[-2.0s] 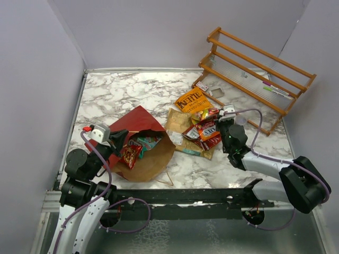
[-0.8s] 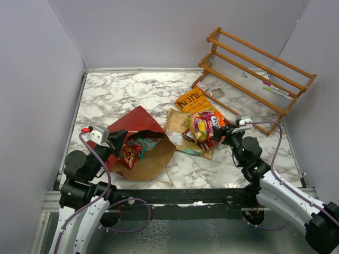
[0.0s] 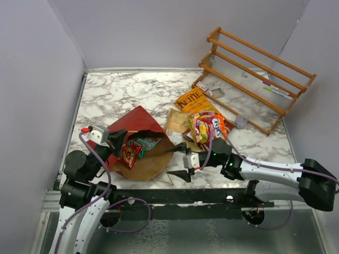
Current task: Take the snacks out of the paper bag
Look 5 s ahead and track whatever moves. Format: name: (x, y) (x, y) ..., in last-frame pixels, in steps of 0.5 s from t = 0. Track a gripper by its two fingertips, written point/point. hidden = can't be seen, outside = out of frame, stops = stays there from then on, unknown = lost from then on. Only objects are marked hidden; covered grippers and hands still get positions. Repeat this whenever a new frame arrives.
small red snack packet: (130, 155) (130, 155) (129, 154) (127, 151) (128, 149) (141, 153) (161, 159) (187, 107) (212, 107) (210, 114) (206, 115)
robot's right gripper: (167, 170)/(165, 151) (143, 166)/(138, 154) (139, 165)/(134, 156) (131, 163)/(125, 154) (126, 154)/(126, 154) (139, 156)/(139, 156) (169, 159)/(169, 159) (196, 112)/(196, 112) (215, 115)/(215, 115) (200, 122)/(202, 121) (196, 124)/(206, 115)

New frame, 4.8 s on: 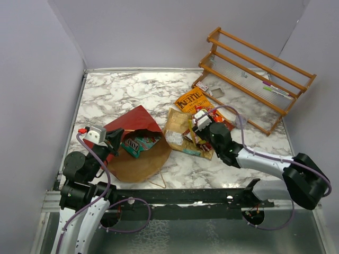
teal Fox's candy bag: (140, 145) (140, 145) (140, 145) (139, 145) (139, 145) (138, 145) (136, 146) (143, 150) (160, 141) (204, 108) (210, 102)
robot's right gripper: (199, 125)/(205, 120) (182, 143)/(186, 128) (154, 176)/(148, 161) (140, 168)/(135, 155) (140, 158)/(134, 147) (138, 148)/(136, 143) (136, 146)/(136, 146) (142, 156)/(142, 155) (169, 142)/(169, 142) (208, 111)/(208, 111) (217, 108)/(217, 108)

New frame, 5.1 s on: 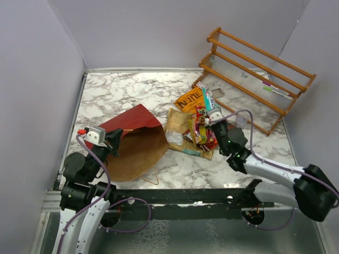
red paper bag: (130, 143) (130, 143) (130, 143) (130, 143) (130, 143) (129, 142) (129, 142) (129, 143) (128, 143) (124, 145) (123, 145)
teal Fox's candy bag: (210, 102) (200, 108) (202, 109) stops
robot's left gripper: (122, 128)/(122, 128) (121, 128)/(121, 128) (121, 128)/(121, 128) (121, 128)/(121, 128) (121, 127)/(121, 127) (122, 124)/(122, 124) (121, 124)/(121, 124) (123, 124)/(123, 124) (125, 124)/(125, 124) (126, 124)/(126, 124) (129, 121)/(129, 121)
robot's right gripper: (213, 108)/(213, 108) (194, 114)/(194, 114) (191, 119)/(199, 110) (183, 138)/(189, 124) (156, 157)/(154, 141) (138, 160)/(137, 145) (135, 147)/(129, 137) (139, 138)/(130, 132) (139, 128)/(131, 122) (133, 126)/(124, 122) (124, 126)/(116, 122)

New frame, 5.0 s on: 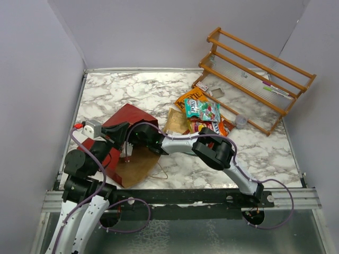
red paper bag: (123, 145) (125, 147) (124, 147) (124, 147) (125, 148) (127, 149) (132, 146) (135, 146) stops
robot's left gripper: (129, 121)/(129, 121) (127, 120)/(127, 120) (124, 119)/(124, 119) (125, 120)/(125, 120) (126, 121)/(126, 121) (127, 118)/(127, 118) (127, 110)/(127, 110) (131, 109)/(131, 109) (136, 109)/(136, 109) (138, 110)/(138, 110) (137, 112)/(137, 112)
robot's right gripper: (124, 126)/(116, 122) (124, 128)/(117, 123) (128, 132)/(123, 126) (131, 141)/(124, 132) (131, 146)/(124, 137) (138, 144)/(133, 132) (139, 146)/(144, 134) (134, 148)/(142, 144) (127, 149)/(134, 148) (124, 148)/(127, 147) (123, 145)/(123, 145)

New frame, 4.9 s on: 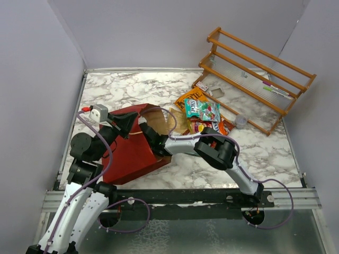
red paper bag: (134, 145) (137, 144) (139, 143) (136, 142) (121, 143) (137, 130) (147, 99) (132, 105) (127, 109) stops
yellow M&M's packet: hidden hidden (142, 126) (147, 124) (147, 118) (182, 94) (203, 95) (205, 97) (207, 101) (205, 97) (202, 103)
robot's left gripper: (138, 112)/(138, 112) (131, 113)/(131, 113) (128, 120)/(128, 120) (130, 120)/(130, 120) (128, 115)/(128, 115) (126, 96)/(126, 96) (125, 71)/(125, 71) (104, 97)/(104, 97) (89, 111)/(106, 105) (75, 106)/(97, 97) (70, 101)/(95, 94)
robot's right gripper: (122, 146)/(123, 146) (131, 136)/(131, 136) (139, 132)/(139, 132) (144, 127)/(144, 127) (147, 120)/(147, 120) (179, 94)/(179, 94) (204, 96)/(204, 96) (206, 97)/(206, 97) (207, 104)/(207, 104) (207, 94)/(207, 94) (193, 122)/(196, 122)

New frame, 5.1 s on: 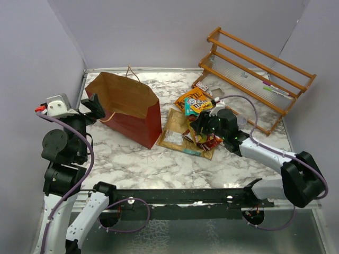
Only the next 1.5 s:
robot's left gripper: (70, 99)/(96, 93) (72, 92)/(98, 88) (63, 84)/(93, 81) (61, 83)/(92, 81)
robot's right gripper: (192, 123)/(199, 122) (205, 99)/(223, 95) (264, 85)/(289, 74) (274, 84)/(301, 75)

